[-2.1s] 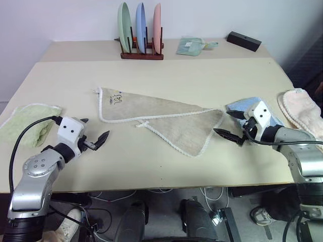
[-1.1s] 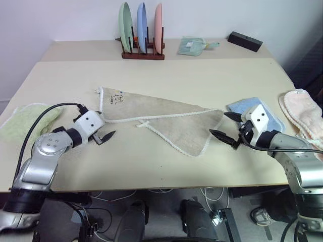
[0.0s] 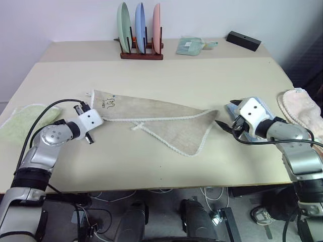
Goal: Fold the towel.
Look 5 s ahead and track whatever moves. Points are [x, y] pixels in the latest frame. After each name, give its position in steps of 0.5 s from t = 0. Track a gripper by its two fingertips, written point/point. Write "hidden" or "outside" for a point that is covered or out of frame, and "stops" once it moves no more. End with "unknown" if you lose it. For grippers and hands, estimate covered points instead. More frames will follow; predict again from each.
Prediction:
beige towel with white trim: [157, 119] [158, 118] [160, 116] [150, 99] [145, 114] [150, 132] [150, 131] [148, 129] [148, 129] [148, 129] [161, 128]
left gripper: [101, 118]/[104, 120] [100, 110]/[102, 112] [100, 100]/[103, 102] [85, 90]/[87, 93] [78, 123]/[79, 125] [81, 129]/[82, 131] [92, 127]/[93, 129] [84, 108]/[96, 117] [113, 103]/[123, 115] [161, 127]/[168, 143] [167, 135]/[173, 151]
right gripper: [230, 101]/[215, 120] [220, 97]/[212, 110] [214, 91]/[212, 95] [218, 85]/[218, 87] [218, 117]/[218, 120] [223, 127]/[222, 131] [211, 113]/[210, 117] [216, 103]/[210, 122] [227, 129]/[213, 146] [210, 136]/[204, 143] [219, 127]/[220, 131]

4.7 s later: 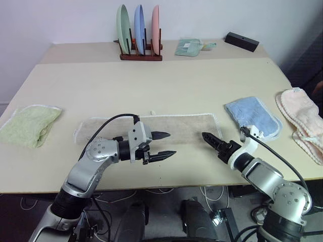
beige towel with white trim: [148, 129] [170, 128] [169, 129] [161, 132] [160, 132] [160, 132] [160, 132] [160, 132] [138, 124] [140, 124] [149, 128]
left gripper: [171, 135]/[177, 152] [165, 135]/[171, 151] [149, 129]/[157, 143] [138, 129]/[147, 142] [132, 134]/[142, 145] [123, 139]/[136, 148] [112, 147]/[127, 150] [120, 130]/[122, 134] [96, 106]/[99, 110] [130, 118]/[132, 120] [163, 131]/[169, 138]
right gripper: [203, 132]/[203, 137] [230, 123]/[231, 127] [203, 127]/[203, 130] [177, 134]/[173, 140] [183, 126]/[172, 139] [181, 115]/[172, 127] [177, 105]/[169, 120] [169, 112]/[160, 136] [177, 124]/[168, 147] [180, 127]/[170, 150] [181, 127]/[170, 149]

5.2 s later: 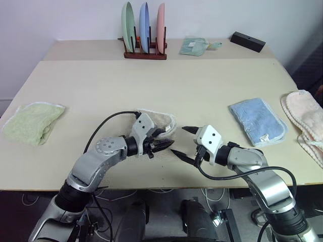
beige towel with white trim: [149, 129] [149, 129] [148, 130] [148, 130] [148, 130] [145, 130] [240, 80] [265, 116] stops
left gripper: [166, 131]/[175, 141] [128, 108]/[130, 110] [145, 126]/[146, 128] [133, 119]/[134, 120] [129, 135]/[130, 137] [134, 138]/[136, 140] [147, 132]/[148, 134] [157, 133]/[159, 135] [139, 120]/[140, 122] [121, 123]/[123, 125] [121, 123]/[122, 125]
right gripper: [181, 128]/[170, 149] [175, 116]/[174, 119] [157, 128]/[156, 130] [166, 114]/[157, 124] [177, 130]/[164, 133] [157, 130]/[158, 133] [249, 80]/[249, 84] [275, 128]/[273, 134] outside [227, 106]/[215, 114] [219, 112]/[208, 122]

